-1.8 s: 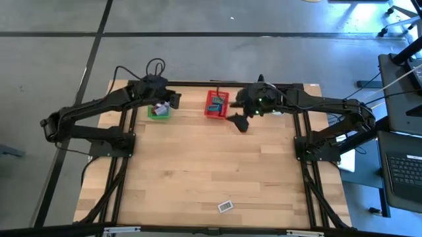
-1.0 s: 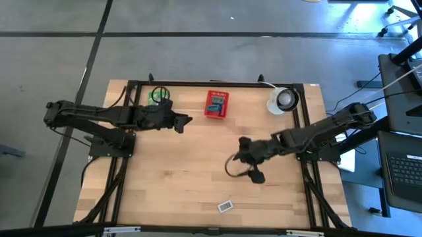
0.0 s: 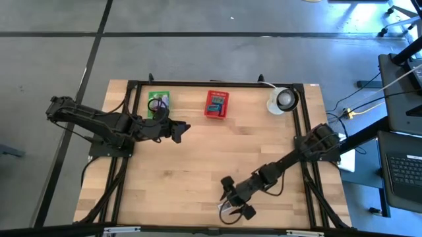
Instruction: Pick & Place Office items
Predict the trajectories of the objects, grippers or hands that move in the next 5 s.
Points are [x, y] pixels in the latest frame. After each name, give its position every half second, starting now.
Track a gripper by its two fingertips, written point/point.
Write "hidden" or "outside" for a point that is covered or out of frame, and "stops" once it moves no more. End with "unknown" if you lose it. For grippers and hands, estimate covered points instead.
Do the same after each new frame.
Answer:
small white box with dark label: [226, 207] [226, 207] [225, 206] [221, 189] [219, 167] [222, 134] [222, 113] [222, 102] [222, 97] [219, 99] [218, 100]
robot's left gripper: [186, 123]/[190, 125] [186, 123]/[191, 126] [186, 123]/[191, 126] [186, 124]/[191, 126] [186, 123]/[191, 126] [183, 115]/[188, 117] [175, 102]/[181, 105] [165, 88]/[173, 91] [174, 88]/[181, 91] [172, 86]/[179, 88] [170, 85]/[177, 86]
robot's right gripper: [229, 214]/[220, 201] [228, 210]/[221, 197] [227, 207]/[224, 200] [227, 204]/[224, 196] [218, 174]/[218, 166] [223, 136]/[226, 128] [219, 119]/[223, 112] [224, 101]/[229, 95] [222, 101]/[226, 97] [218, 103]/[221, 99] [217, 104]/[221, 100]

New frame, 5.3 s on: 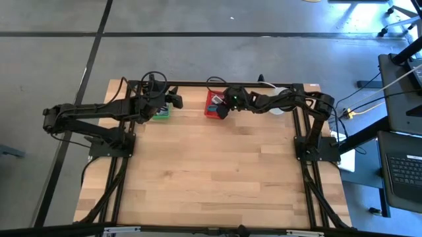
robot's left gripper: [170, 85]/[177, 87] [171, 85]/[178, 87] [172, 86]/[179, 88] [158, 78]/[164, 81] [147, 79]/[153, 83] [129, 87]/[135, 89] [147, 96]/[152, 99] [154, 102]/[159, 105] stops
robot's right gripper: [217, 104]/[221, 101] [217, 105]/[221, 101] [217, 101]/[223, 96] [230, 91]/[236, 84] [247, 93]/[253, 84] [252, 97]/[259, 89] [253, 98]/[259, 90] [251, 110]/[258, 104] [255, 111]/[260, 106] [257, 113]/[262, 108] [262, 109]/[266, 104]

